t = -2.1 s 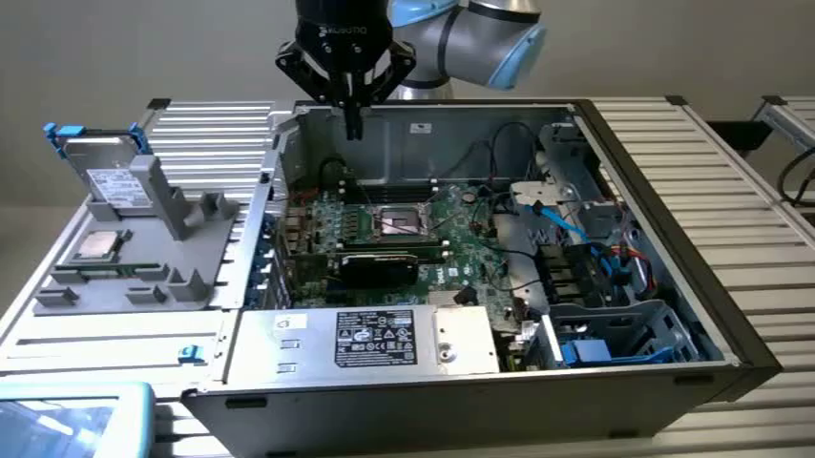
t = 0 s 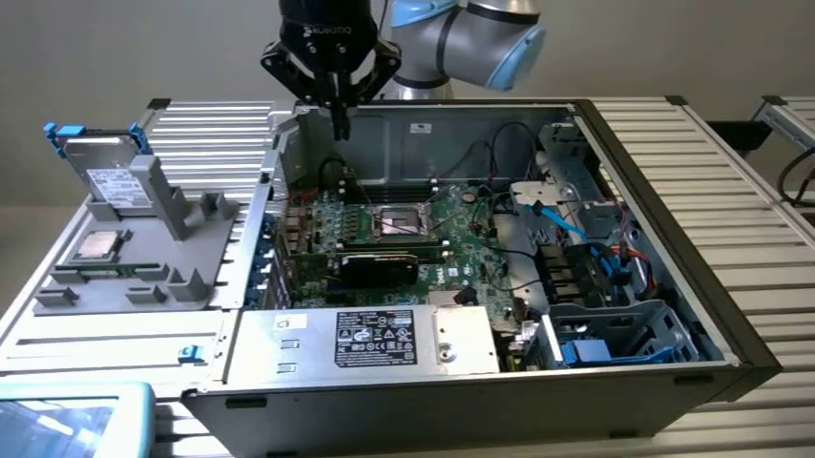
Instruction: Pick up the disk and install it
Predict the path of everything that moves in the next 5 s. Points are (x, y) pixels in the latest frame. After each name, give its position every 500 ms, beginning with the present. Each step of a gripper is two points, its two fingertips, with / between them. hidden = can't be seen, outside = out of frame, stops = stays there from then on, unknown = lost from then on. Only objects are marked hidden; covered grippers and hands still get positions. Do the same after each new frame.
gripper: (345, 137)/(344, 137) (332, 137)/(332, 137) (316, 138)/(315, 138) (296, 138)/(295, 138) (274, 140)/(274, 140) (253, 142)/(253, 142) (234, 140)/(233, 140) (224, 137)/(224, 137) (216, 136)/(216, 136) (200, 138)/(199, 138) (181, 141)/(181, 141)

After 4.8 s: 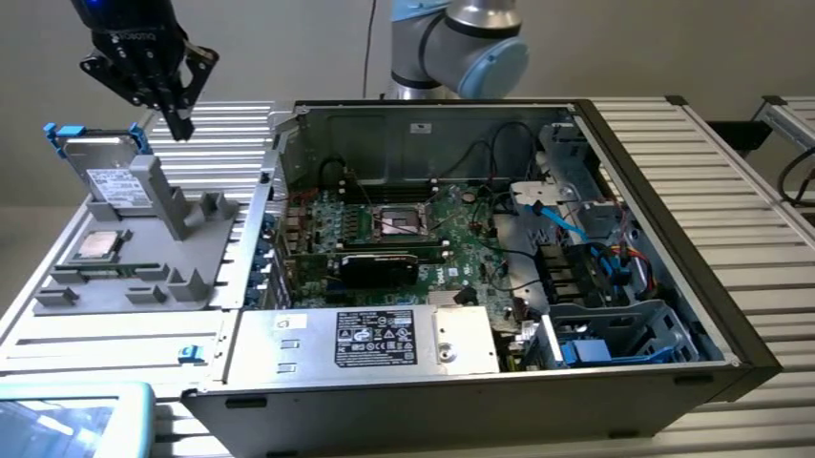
gripper: (189, 140)/(189, 140) (170, 142)/(169, 142) (150, 143)/(149, 143) (134, 141)/(134, 141) (134, 134)/(133, 134) (134, 126)/(133, 126) (123, 122)/(123, 122) (109, 120)/(109, 120) (94, 118)/(94, 118) (83, 114)/(82, 114) (72, 112)/(72, 112)

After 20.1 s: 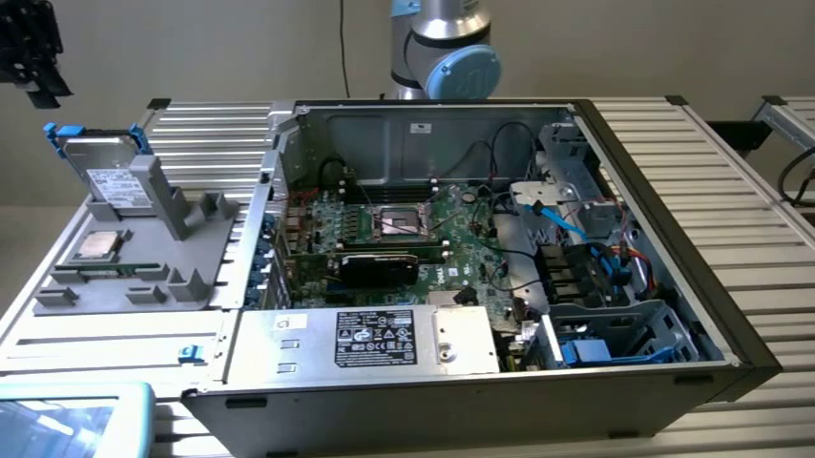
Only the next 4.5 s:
gripper: (66, 104)/(57, 113) (68, 100)/(52, 116) (70, 101)/(51, 119) (74, 107)/(55, 125) (77, 113)/(58, 132) (81, 118)/(60, 140) (85, 125)/(64, 147) (90, 131)/(69, 153) (93, 137)/(74, 159) (97, 142)/(78, 165)

